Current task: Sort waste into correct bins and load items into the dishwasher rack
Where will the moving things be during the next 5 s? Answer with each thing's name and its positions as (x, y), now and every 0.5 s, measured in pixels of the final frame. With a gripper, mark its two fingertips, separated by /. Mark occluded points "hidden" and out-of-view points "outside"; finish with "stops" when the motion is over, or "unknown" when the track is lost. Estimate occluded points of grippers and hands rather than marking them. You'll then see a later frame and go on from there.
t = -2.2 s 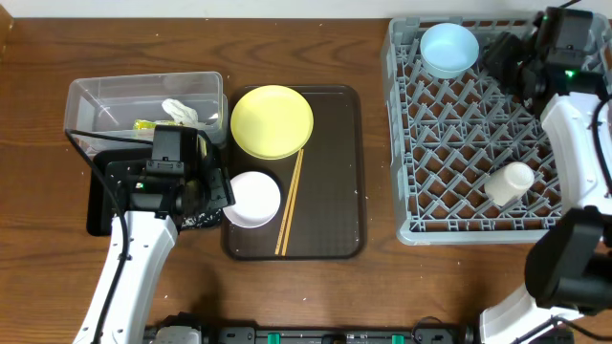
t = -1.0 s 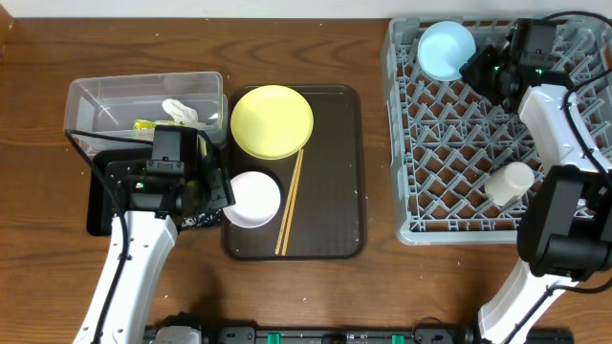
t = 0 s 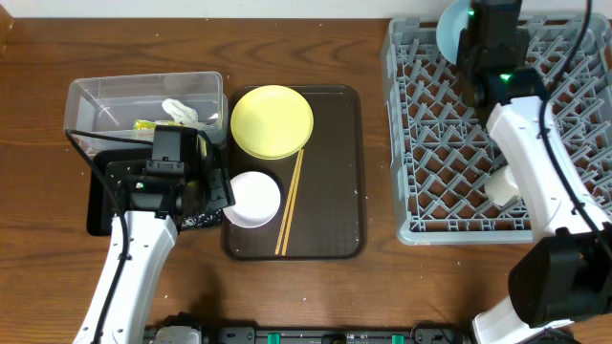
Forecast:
light blue bowl: (460, 32) hidden (470, 55) (461, 58) (462, 58) (451, 58) (443, 59) (437, 63) (434, 68) hidden (419, 103)
robot's left gripper: (196, 195)/(228, 188) (196, 195)/(228, 188) (196, 195)/(228, 188) (196, 197)/(228, 189) (196, 197)/(228, 189) (196, 197)/(228, 190) (196, 197)/(228, 190) (196, 197)/(228, 190) (196, 197)/(228, 190) (196, 197)/(228, 190) (155, 217)/(184, 198)
robot's right gripper: (502, 34)/(502, 34) (504, 51)/(504, 51) (488, 61)/(488, 61) (477, 62)/(477, 62) (478, 56)/(478, 56) (470, 55)/(470, 55) (458, 61)/(458, 61) (454, 64)/(454, 64) (439, 90)/(445, 88) (379, 96)/(402, 91) (293, 158)/(311, 150)

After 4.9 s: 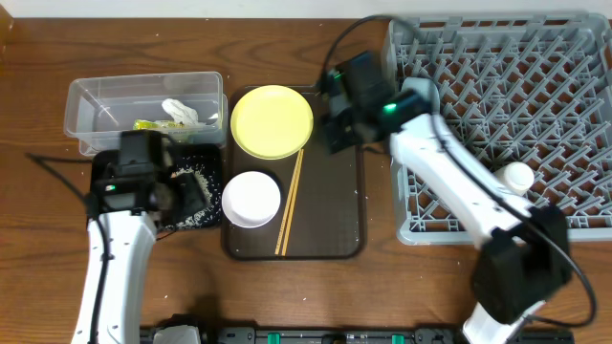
pale pink bowl: (251, 199) (251, 199) (260, 196) (305, 133) (430, 34) (495, 22) (501, 44) (471, 54) hidden (453, 68) (453, 68)
robot's left gripper: (167, 212)/(198, 196) (149, 219)/(178, 198) stops
robot's right gripper: (312, 138)/(331, 130) (271, 196)/(284, 189) (279, 191)/(279, 191) (337, 108)/(337, 108) (501, 13)/(501, 13) (537, 13)/(537, 13) (521, 38)/(521, 38) (482, 62)/(482, 62) (452, 68)/(470, 66) (349, 108)/(373, 103) (287, 191)/(308, 186)

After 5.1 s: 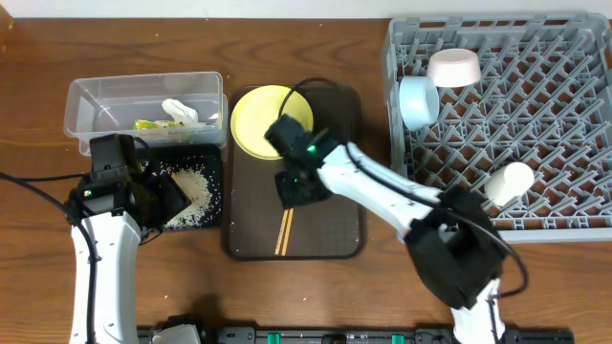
wooden chopstick: (289, 202) (289, 202) (289, 202) (289, 202) (305, 202) (321, 201) (323, 201) (321, 201) (316, 200) (311, 202) (311, 202)
wooden chopstick: (294, 203) (292, 203) (292, 203) (292, 203) (309, 203) (325, 202) (326, 202) (326, 202) (320, 201) stops
robot's right gripper: (286, 200)/(307, 196) (299, 209)/(319, 205) (295, 206)/(316, 203) (282, 196)/(298, 192) (309, 208)/(318, 205) (326, 186)/(338, 184) (330, 183)/(342, 182) (330, 195)/(342, 194) (323, 193)/(336, 192) (321, 204)/(334, 203) (318, 202)/(333, 200)

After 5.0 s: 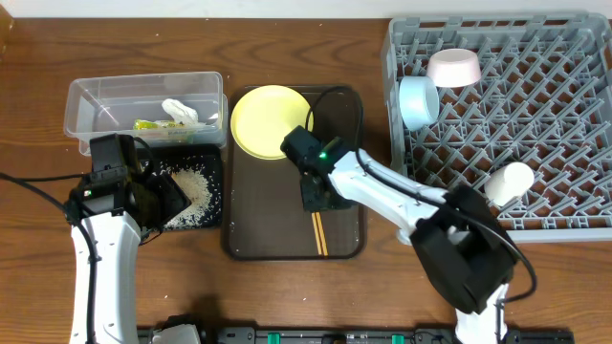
wooden chopstick: (317, 203) (317, 203) (323, 200) (330, 196) (337, 191) (363, 160) (418, 145) (441, 159) (440, 169) (443, 174) (443, 174)
robot's right gripper: (318, 202)/(333, 200) (312, 206)/(328, 204) (316, 214)/(331, 211) (319, 216)/(334, 213) (341, 202)/(341, 202) (356, 181)/(356, 181) (433, 158)/(433, 158) (444, 167)/(444, 167) (436, 160)/(450, 159) (353, 151)/(370, 145) (305, 208)/(321, 202)

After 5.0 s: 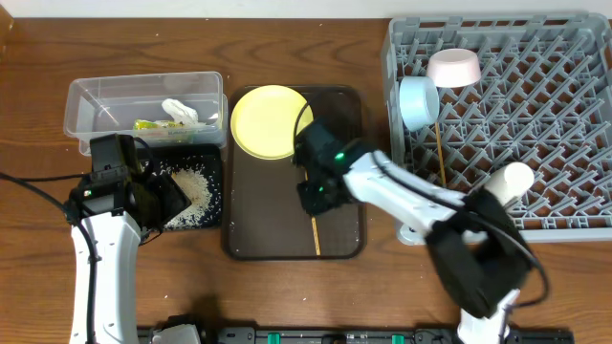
wooden chopstick: (311, 202) (319, 200) (380, 140) (441, 155) (439, 174) stops
yellow plate: (272, 121) (272, 121) (272, 121) (272, 121) (272, 121) (272, 121) (272, 121) (276, 133) (314, 122) (381, 99) (473, 115)
robot's right gripper: (305, 208)/(321, 202) (324, 207)/(324, 207) (385, 151)/(385, 151) (441, 162)/(441, 162) (435, 168)/(446, 168) (367, 96)/(388, 91) (303, 120)/(326, 114) (307, 130)/(315, 129) (352, 117)/(352, 117) (441, 73)/(441, 73) (527, 87)/(527, 87)

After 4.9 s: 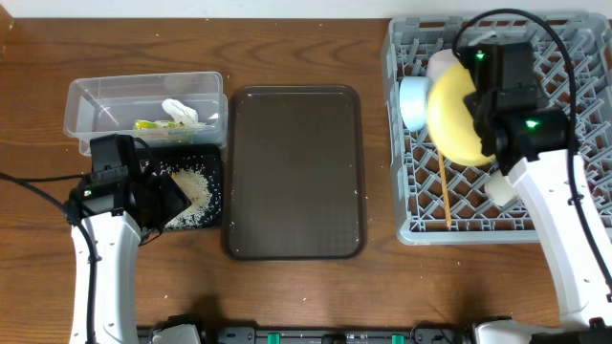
yellow plate: (466, 113) (500, 124) (483, 139) (479, 152) (480, 146) stops
robot's left gripper: (149, 220)/(178, 199) (149, 220)/(178, 199) (149, 220)/(178, 199) (154, 218)/(183, 197) (191, 192)/(225, 186) (193, 213)/(228, 209) (177, 220)/(229, 220) stops
robot's right gripper: (514, 86)/(514, 86) (546, 92)/(546, 92) (500, 103)/(500, 103) (449, 109)/(490, 104) (419, 118)/(454, 115) (409, 166)/(455, 167) (423, 199)/(474, 201) (425, 203)/(477, 205) (429, 208)/(481, 209) (466, 194)/(521, 201) (454, 192)/(506, 196)

